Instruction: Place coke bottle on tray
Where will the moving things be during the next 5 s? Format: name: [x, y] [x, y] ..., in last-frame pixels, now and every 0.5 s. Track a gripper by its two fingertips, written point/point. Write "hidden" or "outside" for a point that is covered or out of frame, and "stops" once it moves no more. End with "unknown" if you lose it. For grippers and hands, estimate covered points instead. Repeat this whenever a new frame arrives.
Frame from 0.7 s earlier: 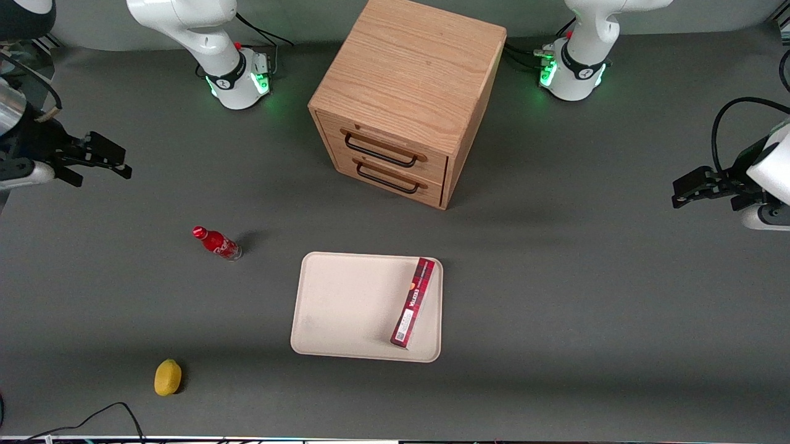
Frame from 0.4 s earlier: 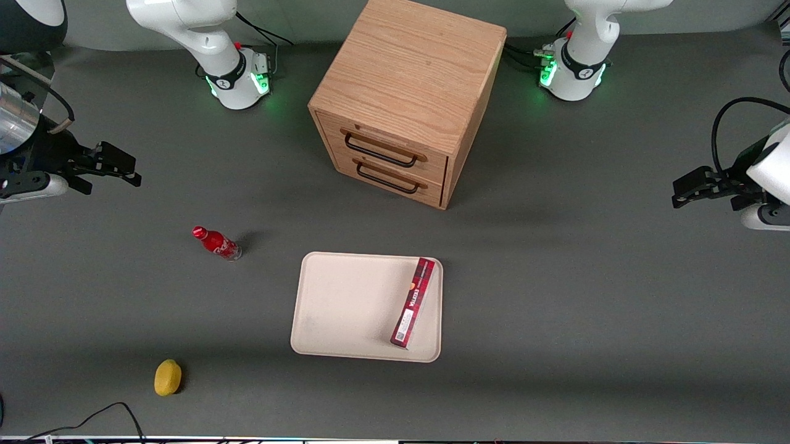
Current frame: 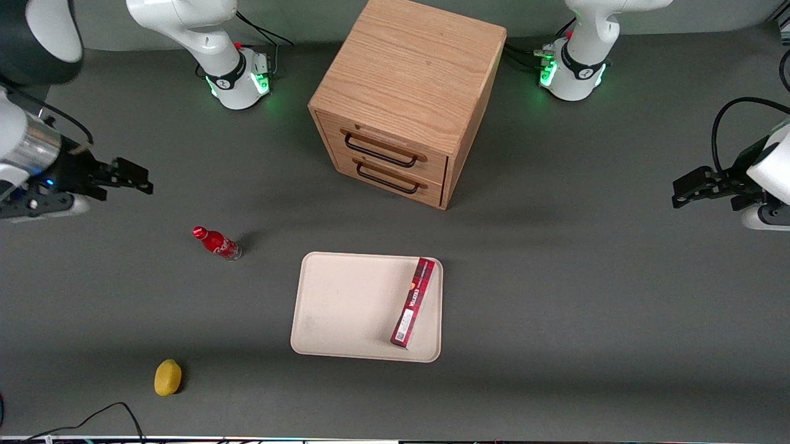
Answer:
red coke bottle: [217, 243] [217, 243] [217, 243] [219, 238] [176, 207] [181, 214] [232, 254] [293, 297] [307, 317] stops
gripper: [109, 197]/[151, 191] [164, 230]/[199, 225] [184, 239]/[216, 234] [204, 236]/[215, 234] [161, 210]/[174, 207] [94, 169]/[111, 165] [180, 243]/[195, 240] [282, 298]/[295, 297] [291, 314]/[303, 313] [292, 318]/[307, 317] [261, 307]/[300, 306]

